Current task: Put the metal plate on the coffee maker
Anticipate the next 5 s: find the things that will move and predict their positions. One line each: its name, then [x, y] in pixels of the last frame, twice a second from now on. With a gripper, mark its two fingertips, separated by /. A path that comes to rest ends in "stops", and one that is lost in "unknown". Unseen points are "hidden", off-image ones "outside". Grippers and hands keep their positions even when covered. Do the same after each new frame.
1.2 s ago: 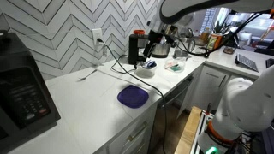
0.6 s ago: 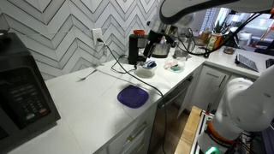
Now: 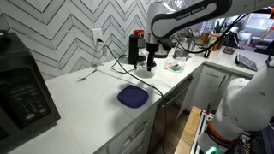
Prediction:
shiny metal plate: [149, 65] [149, 65] [149, 65] [149, 65] [149, 65] [150, 63] [150, 55] [150, 46] [151, 37] [152, 27] [149, 22]
gripper: [151, 64]/[149, 71] [151, 62]/[148, 69] [149, 61]/[147, 69] [151, 62]/[148, 70] [148, 63]/[146, 69] [146, 66]/[144, 70] [145, 66]/[145, 66] [145, 57]/[144, 58] [146, 30]/[146, 30] [147, 28]/[147, 28] [147, 24]/[147, 25]

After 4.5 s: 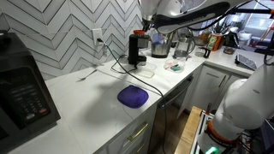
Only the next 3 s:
shiny metal plate: [152, 27] [149, 22] [147, 19] [144, 19] [143, 22] [142, 24] [142, 27]
gripper: [147, 28]/[147, 28] [147, 24]/[147, 24] [141, 21]/[141, 21] [139, 21]/[139, 22] [136, 25]/[136, 25] [136, 28]/[136, 28] [137, 28]/[136, 30]

